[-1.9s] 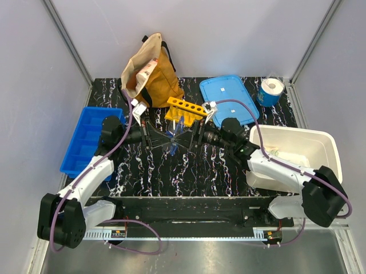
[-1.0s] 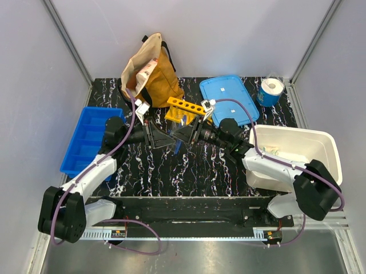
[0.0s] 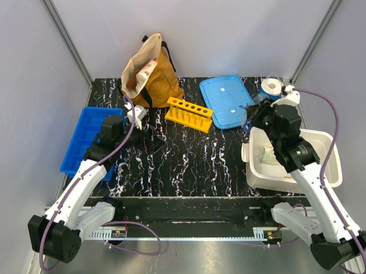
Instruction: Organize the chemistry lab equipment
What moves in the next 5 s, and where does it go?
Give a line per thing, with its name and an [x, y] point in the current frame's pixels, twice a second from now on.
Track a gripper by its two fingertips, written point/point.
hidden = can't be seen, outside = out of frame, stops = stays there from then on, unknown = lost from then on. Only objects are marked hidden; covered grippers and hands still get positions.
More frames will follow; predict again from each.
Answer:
blue-framed safety glasses: [249, 116] [271, 140] [280, 152] [283, 160] [284, 162] [285, 163] [285, 163] hidden [285, 163] stops
robot's left gripper: [151, 136]/[165, 143] [148, 138]/[163, 144] [147, 139]/[162, 144] [144, 139]/[161, 144] [143, 138]/[160, 143] stops
robot's right gripper: [247, 107]/[252, 109] [273, 128]/[278, 132] [282, 141]/[286, 146] [282, 141]/[288, 149] [294, 119]/[301, 127] [256, 92]/[266, 97] [238, 95]/[247, 100] [222, 117]/[230, 115] [216, 130]/[223, 123] [217, 128]/[221, 120] [218, 133]/[221, 125]

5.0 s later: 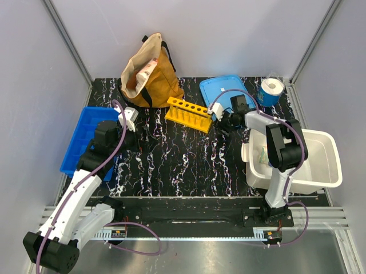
light blue plastic lid: [229, 102] [229, 101] [229, 101] [232, 99] [234, 95] [234, 90] [233, 82] [210, 77] [186, 93] [176, 112] [172, 118]
robot's left gripper: [142, 136]/[158, 141] [142, 136]/[158, 141] [142, 136]/[158, 141] [142, 136]/[158, 141] [142, 136]/[158, 141] [139, 136]/[157, 140] [137, 136]/[155, 139] [144, 128]/[160, 132] [145, 98]/[160, 101] [127, 94]/[143, 95] [135, 93]/[143, 94]
robot's right gripper: [218, 133]/[222, 125] [218, 132]/[220, 127] [219, 128]/[219, 126] [219, 126]/[219, 126] [220, 124]/[220, 124] [219, 120]/[219, 120] [219, 115]/[219, 115] [205, 108]/[205, 108] [182, 144]/[182, 144] [186, 162]/[186, 162] [187, 170]/[187, 170]

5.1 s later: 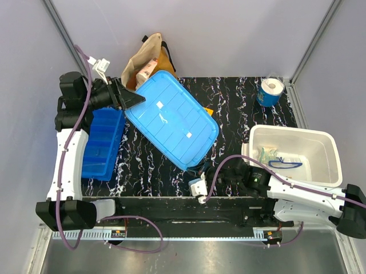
light blue plastic lid: [171, 120] [173, 120] [172, 130] [173, 135] [177, 129] [183, 116] [193, 106] [198, 103] [198, 107] [194, 110] [214, 112]
robot's left gripper: [138, 96]/[144, 97] [142, 98]/[144, 99] [148, 108]/[149, 111] [151, 112]/[151, 116] [149, 100]/[154, 117] [148, 92]/[153, 92] [153, 109]/[158, 103] [160, 108]/[164, 101] [166, 106]/[167, 105] [168, 110]/[168, 109] [177, 109]/[177, 108]
robot's right gripper: [187, 170]/[187, 170] [182, 174]/[182, 158] [187, 117]/[202, 93] [195, 136]/[202, 116] [193, 137]/[194, 134] [204, 116]/[207, 112] [210, 108]/[212, 105] [205, 111]/[207, 109] [202, 119]/[205, 114] [194, 158]/[205, 138] [184, 156]/[193, 134]

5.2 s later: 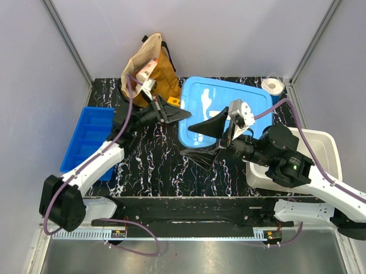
light blue plastic lid: [225, 112] [269, 130] [280, 133] [290, 141] [295, 146] [297, 149] [297, 151] [297, 153] stops
robot's left gripper: [191, 114]/[191, 113] [232, 126]/[232, 124] [239, 126]/[239, 125] [254, 139]/[254, 138] [262, 143]/[262, 142] [265, 144]/[265, 143] [260, 146]/[262, 142] [246, 146]/[251, 142] [222, 146]/[230, 144] [209, 145]/[219, 143] [224, 146]/[234, 146]
robot's right gripper: [181, 151]/[188, 128] [181, 146]/[188, 127] [195, 142]/[200, 127] [191, 139]/[195, 126] [196, 136]/[201, 123] [197, 135]/[202, 121] [200, 134]/[206, 120] [210, 125]/[222, 119] [230, 124]/[244, 125] [262, 129]/[270, 131] [256, 147]/[262, 149]

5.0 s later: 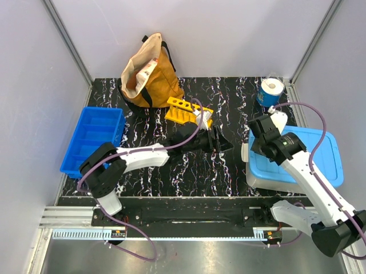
robot's left gripper: [224, 146]/[234, 146] [236, 148]/[246, 150] [238, 151]/[250, 154] [238, 151]/[251, 154] [243, 153]/[256, 156] [246, 155]/[257, 156] [248, 149]/[259, 153] [248, 147]/[259, 152] [249, 142]/[255, 145] [236, 142]/[253, 151] [247, 139]/[262, 148]
robot's right gripper: [256, 147]/[262, 149] [260, 149]/[266, 151] [271, 144]/[276, 147] [281, 142]/[286, 146] [281, 141]/[286, 145] [280, 141]/[285, 144] [279, 139]/[284, 143] [278, 139]/[283, 142] [277, 137]/[281, 140] [273, 134]/[278, 138] [272, 134]/[277, 138]

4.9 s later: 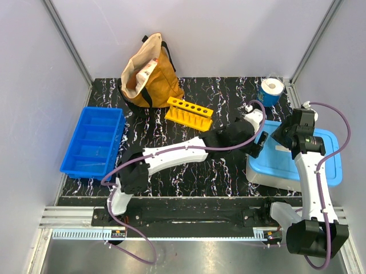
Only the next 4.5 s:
robot's left gripper: [246, 137]/[262, 147] [251, 137]/[255, 139] [239, 139]/[255, 149] [242, 136]/[246, 138] [245, 143]/[248, 144] [240, 146]/[249, 150] [243, 137]/[255, 140] [251, 145]/[262, 148] [249, 145]/[260, 149] [242, 141]/[250, 144]

